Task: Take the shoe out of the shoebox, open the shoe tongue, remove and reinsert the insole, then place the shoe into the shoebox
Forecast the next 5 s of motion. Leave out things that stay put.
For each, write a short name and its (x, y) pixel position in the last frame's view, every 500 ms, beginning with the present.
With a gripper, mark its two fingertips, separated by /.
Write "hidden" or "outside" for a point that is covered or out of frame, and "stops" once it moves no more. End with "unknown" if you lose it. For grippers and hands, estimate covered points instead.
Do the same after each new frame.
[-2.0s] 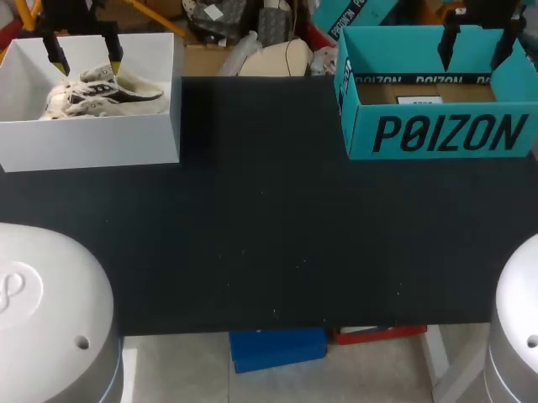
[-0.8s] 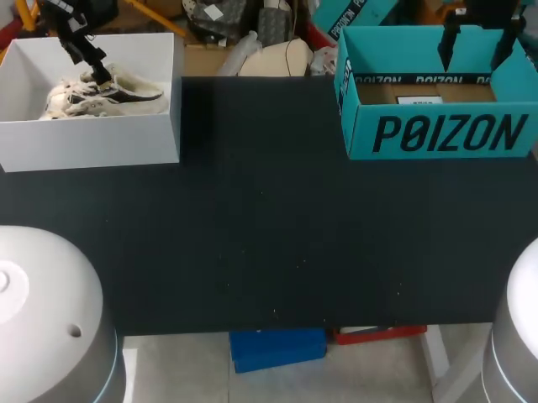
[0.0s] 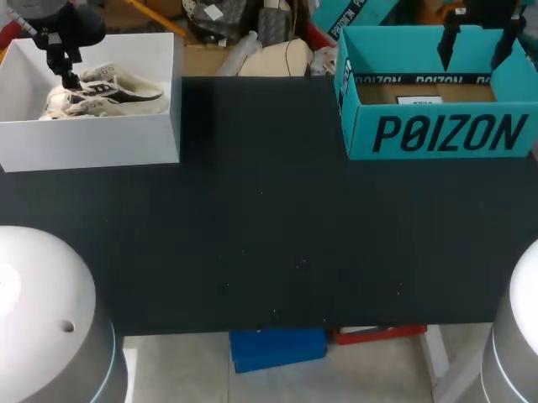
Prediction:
black and white canvas sneaker: (100, 120) (100, 120) (100, 120) (100, 120) (100, 119) (100, 104) (131, 110) (184, 136) (236, 161) (259, 184) (264, 208)
robot's left gripper: (79, 62)/(80, 90) (79, 77)/(78, 100) (89, 95)/(89, 107) (102, 105)/(101, 113) (106, 115)/(105, 119) (106, 101)/(106, 102) (109, 52)/(109, 53) (176, 46)/(176, 47) (248, 130)/(248, 131) (269, 167)/(269, 167) (274, 197)/(274, 197)

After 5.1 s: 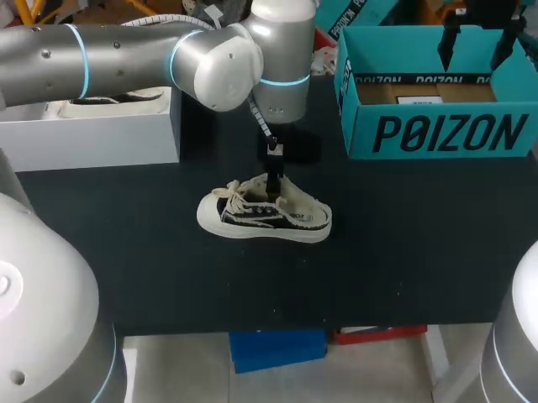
robot's left gripper: (275, 200)/(274, 200) (281, 167)/(274, 184) (225, 148)/(210, 176) (217, 151)/(205, 184) (213, 151)/(202, 182) (199, 151)/(189, 183) stops
robot's right gripper: (446, 69)/(489, 68) (446, 69)/(489, 68) (446, 69)/(489, 68) (446, 69)/(489, 68) (446, 69)/(489, 68) (446, 69)/(489, 68) (406, 81)/(445, 76) (362, 134)/(393, 112) (332, 162)/(345, 129) (345, 177)/(340, 141) (333, 208)/(338, 168)

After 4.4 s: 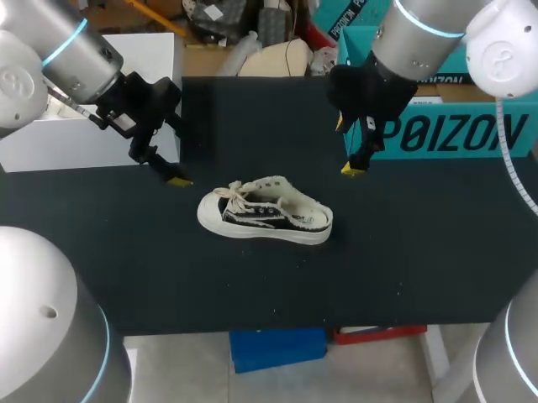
robot's right gripper: (345, 170)/(341, 134) (336, 203)/(339, 163) (326, 223)/(331, 184) (323, 227)/(327, 189) (320, 232)/(325, 196) (310, 236)/(316, 202) (305, 240)/(311, 206) (303, 237)/(307, 208) (306, 231)/(307, 203) stops

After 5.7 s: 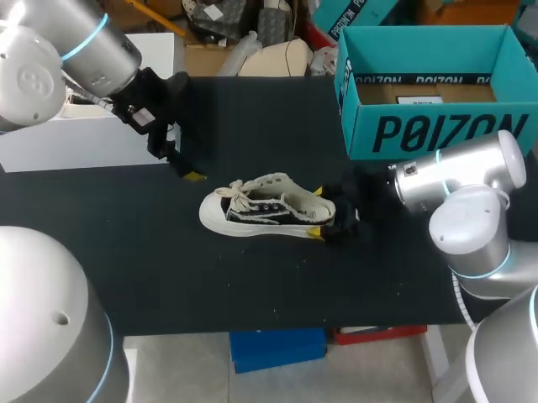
robot's left gripper: (203, 148)/(200, 178) (208, 153)/(221, 176) (210, 155)/(239, 172) (217, 169)/(258, 176) (234, 183)/(277, 182) (251, 187)/(292, 197) (253, 190)/(290, 204) (259, 196)/(271, 203) (269, 191)/(270, 192) (243, 181)/(244, 181) (217, 190)/(218, 190)

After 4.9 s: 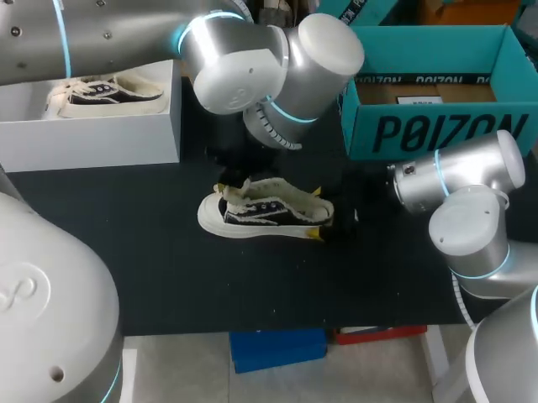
robot's left gripper: (220, 188)/(221, 189) (196, 187)/(219, 193) (173, 192)/(213, 202) (207, 174)/(239, 184) (257, 180)/(258, 180) (261, 183)/(261, 183) (270, 176)/(270, 176) (274, 188)/(274, 188) (279, 194)/(279, 194) (278, 198)/(278, 198) (277, 209)/(277, 209)

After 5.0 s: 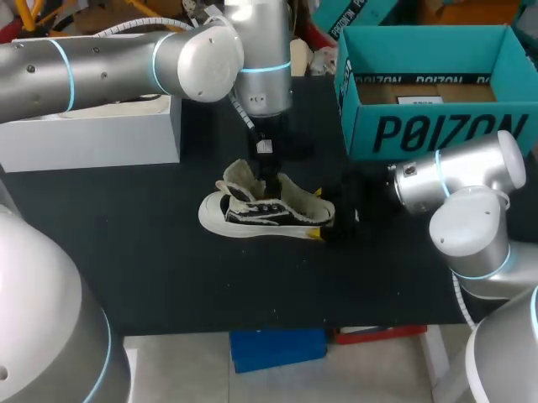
robot's left gripper: (277, 209)/(277, 209) (282, 220)/(282, 220) (283, 230)/(283, 230) (286, 226)/(284, 231) (281, 222)/(280, 230) (277, 223)/(276, 233) (276, 219)/(277, 233) (272, 219)/(275, 232) (268, 222)/(271, 233) (271, 227)/(271, 228) (268, 219)/(268, 219)

